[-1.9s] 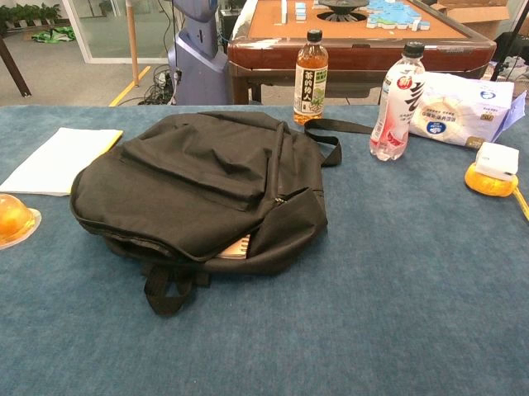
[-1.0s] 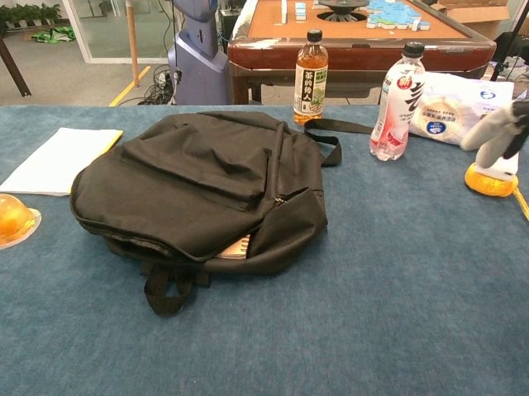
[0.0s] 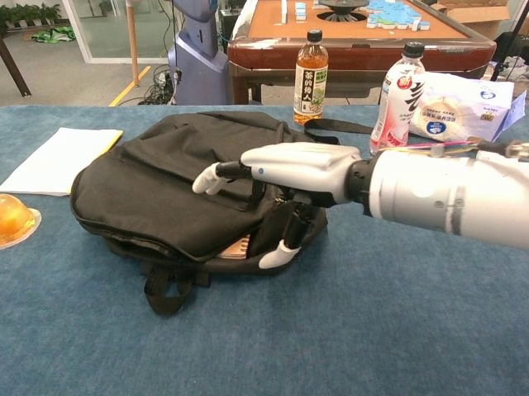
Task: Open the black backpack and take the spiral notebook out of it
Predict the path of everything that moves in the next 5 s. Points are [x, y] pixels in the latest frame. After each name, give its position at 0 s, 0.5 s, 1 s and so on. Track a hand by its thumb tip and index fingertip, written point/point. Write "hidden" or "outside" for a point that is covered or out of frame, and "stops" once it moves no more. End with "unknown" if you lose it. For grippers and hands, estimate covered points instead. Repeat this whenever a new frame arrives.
black backpack: [203, 194] [203, 194] [203, 193] [204, 195] [195, 206] [191, 205] [192, 211] [195, 218] [197, 220] stops
brown spiral notebook: [206, 206] [206, 206] [206, 206] [204, 209] [197, 223] [190, 249] [187, 262] [188, 260] stops
left robot hand: outside outside outside outside outside outside outside outside [0, 202]/[56, 140] [50, 249]/[109, 191] [95, 282]/[153, 233]
right robot hand: [261, 264]/[195, 190] [217, 255]/[162, 186] [185, 234]/[150, 185] [176, 198]/[166, 178] [165, 174]/[160, 145] [195, 133]/[201, 97] [232, 117]/[242, 87] [238, 121]/[248, 98] [236, 123]/[247, 103] [232, 128]/[242, 107] [229, 132]/[239, 111]

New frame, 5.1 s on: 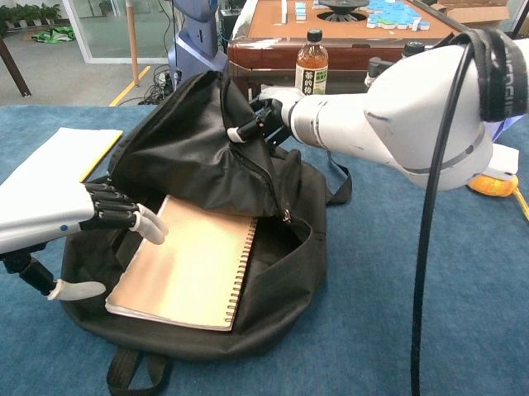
brown spiral notebook: [189, 257] [189, 257] [190, 257] [193, 255] [197, 252] [204, 247] [205, 244] [195, 237] [152, 196] [95, 114] [40, 74]
left robot hand: [103, 288]/[161, 241] [108, 300]/[165, 252] [109, 309]/[169, 254] [115, 310]/[177, 246] [129, 312]/[193, 240] [146, 304]/[183, 263] [151, 284]/[169, 265] [144, 256]/[152, 244] [92, 177]/[100, 159] [17, 61]/[21, 40] outside
right robot hand: [228, 133]/[239, 111] [229, 133]/[240, 112] [231, 133]/[242, 112] [235, 133]/[246, 112] [235, 134]/[246, 114] [236, 133]/[246, 112] [237, 130]/[248, 109] [239, 123]/[250, 103] [243, 125]/[254, 105] [246, 130]/[257, 110] [242, 140]/[250, 120]

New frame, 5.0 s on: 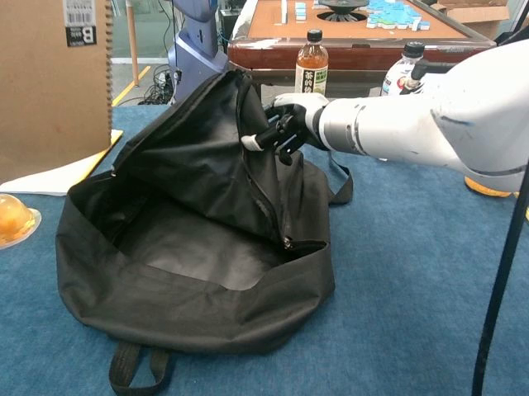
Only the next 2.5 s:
black backpack: [198, 225] [197, 235] [193, 239] [190, 246] stops
brown spiral notebook: [40, 74] [25, 51] [73, 103] [124, 163] [128, 179] [128, 179]
left robot hand: outside outside outside [93, 106]/[126, 60] [30, 97]/[65, 53] outside
right robot hand: [242, 140]/[250, 120] [198, 179]/[205, 149] [233, 132]/[209, 99] [330, 12]/[292, 15] [427, 40]/[389, 35] [527, 82]/[505, 65]

